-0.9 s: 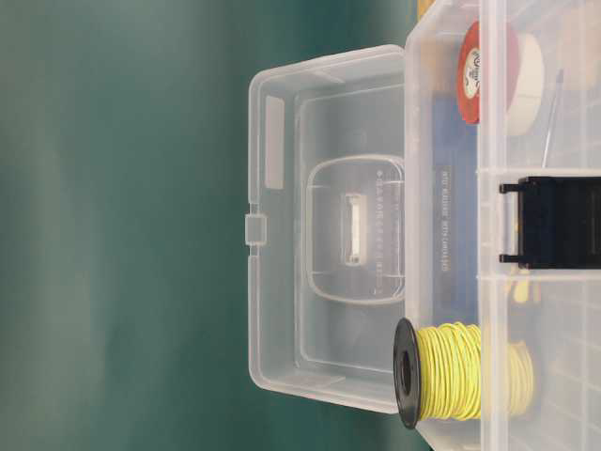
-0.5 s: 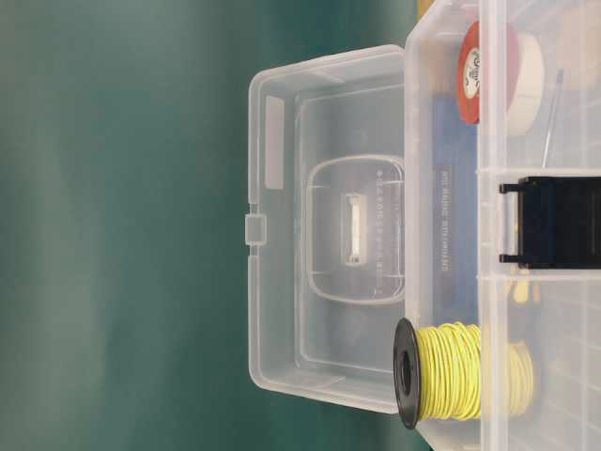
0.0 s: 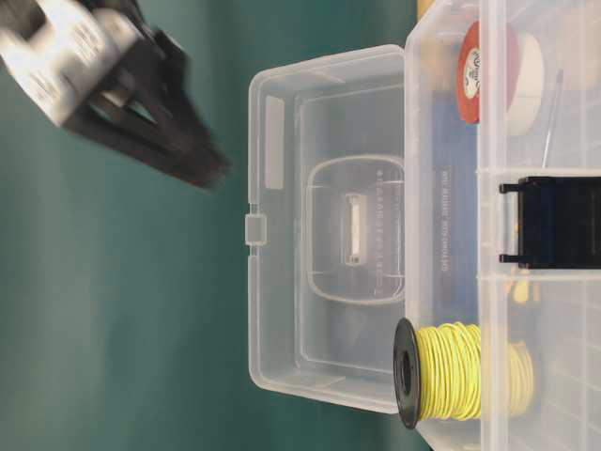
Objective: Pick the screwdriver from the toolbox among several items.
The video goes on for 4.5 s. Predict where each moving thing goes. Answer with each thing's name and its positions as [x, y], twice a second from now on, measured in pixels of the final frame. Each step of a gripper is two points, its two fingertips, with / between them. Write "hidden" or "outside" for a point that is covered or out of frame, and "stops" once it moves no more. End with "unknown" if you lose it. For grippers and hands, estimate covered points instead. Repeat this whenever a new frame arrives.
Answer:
black and yellow screwdriver: [535, 230] [535, 230] [514, 227] [398, 207] [283, 188] [597, 390] hidden hidden hidden hidden
robot gripper: [212, 185]/[226, 169] [415, 281]/[404, 249] [517, 283]/[505, 254] [402, 262]/[393, 240] [286, 240]/[281, 226] outside outside outside outside outside

